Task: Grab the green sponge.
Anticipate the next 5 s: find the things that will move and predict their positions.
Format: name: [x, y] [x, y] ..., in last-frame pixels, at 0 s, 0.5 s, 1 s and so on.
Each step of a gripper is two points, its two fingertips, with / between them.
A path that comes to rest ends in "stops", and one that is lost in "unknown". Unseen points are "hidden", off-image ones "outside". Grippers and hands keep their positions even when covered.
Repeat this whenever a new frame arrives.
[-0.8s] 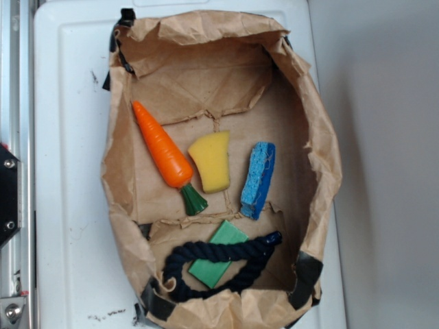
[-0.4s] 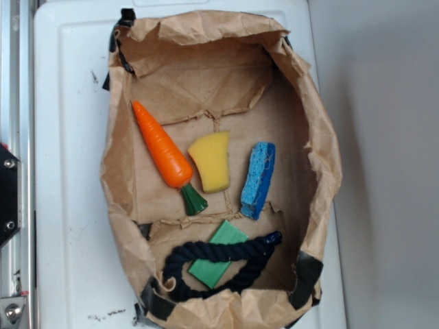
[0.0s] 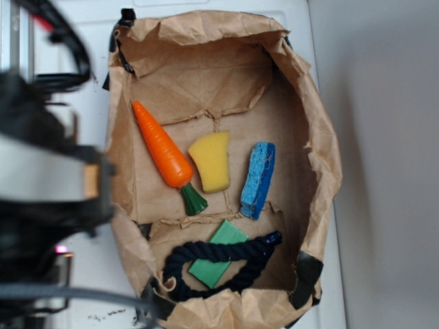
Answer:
yellow-green sponge: [211, 161] hidden hidden hidden hidden [211, 161] [211, 161] [215, 164] [221, 168] [215, 169] [208, 169]
orange toy carrot: [169, 158] hidden [169, 158] [169, 158] [169, 158] [169, 158] [169, 158] [166, 159] [161, 161] stops
black robot gripper: [27, 154]/[27, 226] [164, 153]/[233, 187] [177, 144]/[250, 165] [184, 141]/[256, 156] [188, 142]/[254, 155] [193, 144]/[252, 155] [180, 145]/[235, 159] [182, 151]/[230, 163] [198, 158]/[235, 166] [198, 161]/[229, 168] [192, 161]/[222, 168]

